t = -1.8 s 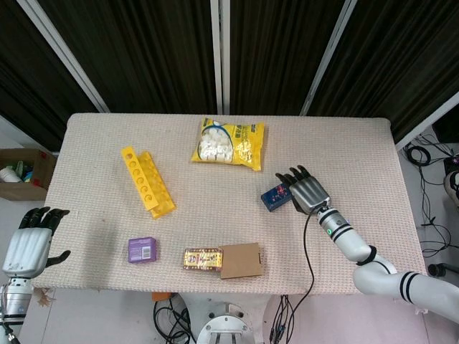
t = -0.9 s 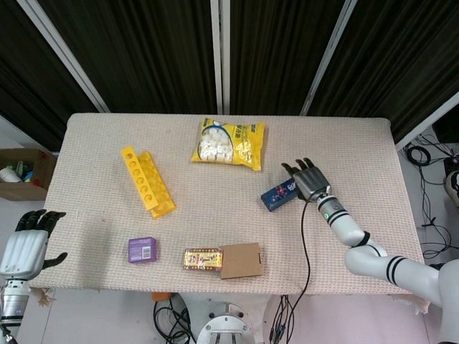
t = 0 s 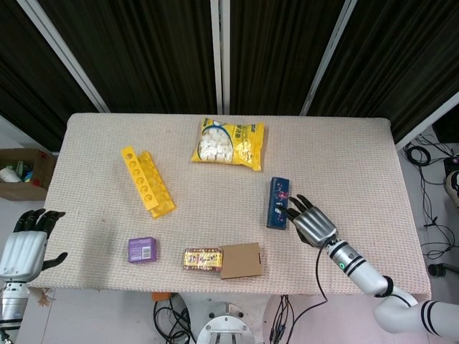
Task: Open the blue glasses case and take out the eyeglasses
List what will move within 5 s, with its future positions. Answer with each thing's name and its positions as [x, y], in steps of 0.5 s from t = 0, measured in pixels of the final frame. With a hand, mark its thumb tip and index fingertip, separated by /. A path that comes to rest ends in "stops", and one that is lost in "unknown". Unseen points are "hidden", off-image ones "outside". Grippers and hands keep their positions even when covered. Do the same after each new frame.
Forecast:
blue glasses case: [278, 203] [278, 203] [282, 203] [289, 204] [292, 205] [292, 205] [292, 205] [292, 206] [293, 199] [293, 196] [292, 200]
right hand: [296, 226]/[278, 207] [273, 212]/[255, 193] [280, 196]/[264, 176] [297, 210]/[280, 178] [302, 214]/[287, 185] [301, 212]/[288, 190] [300, 210]/[288, 191] [301, 208]/[290, 194] [300, 190]/[291, 179] [312, 207]/[300, 194] [313, 223]/[301, 210]

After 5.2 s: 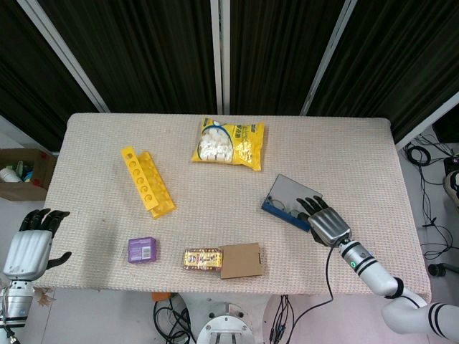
blue glasses case: [292, 203] [288, 215] [288, 215] [305, 218] [307, 219] [297, 220] [285, 214] [283, 213] [283, 213] [282, 212] [281, 208]
thin-framed eyeglasses: [287, 210] [281, 218] hidden [298, 213] [298, 213] [288, 213] [279, 204] [278, 202] [278, 202] [276, 201] [277, 197]
right hand: [311, 229]/[298, 217] [283, 225]/[270, 210] [268, 215]/[260, 205] [305, 205]/[296, 197] [301, 215]/[286, 196] [283, 212]/[269, 192] [277, 202]/[265, 183] [280, 199]/[272, 186] [278, 198]/[272, 189] [276, 196]/[271, 189] [277, 192]/[272, 184]

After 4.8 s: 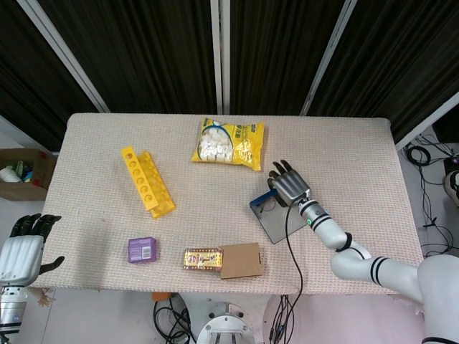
blue glasses case: [281, 211] [282, 203] [282, 194] [285, 185] stops
thin-framed eyeglasses: [275, 200] [278, 193] [283, 190] [293, 202] [293, 203] [293, 203] [293, 203] [293, 203] [266, 211] [248, 214] [245, 211]
right hand: [275, 195]/[270, 188] [279, 187]/[274, 179] [282, 179]/[278, 169] [285, 171]/[282, 161] [291, 183]/[284, 161] [295, 200]/[290, 186] [295, 201]/[291, 192] [293, 199]/[290, 192] [266, 207]/[261, 198] [252, 209]/[241, 193] [294, 203]/[280, 173]

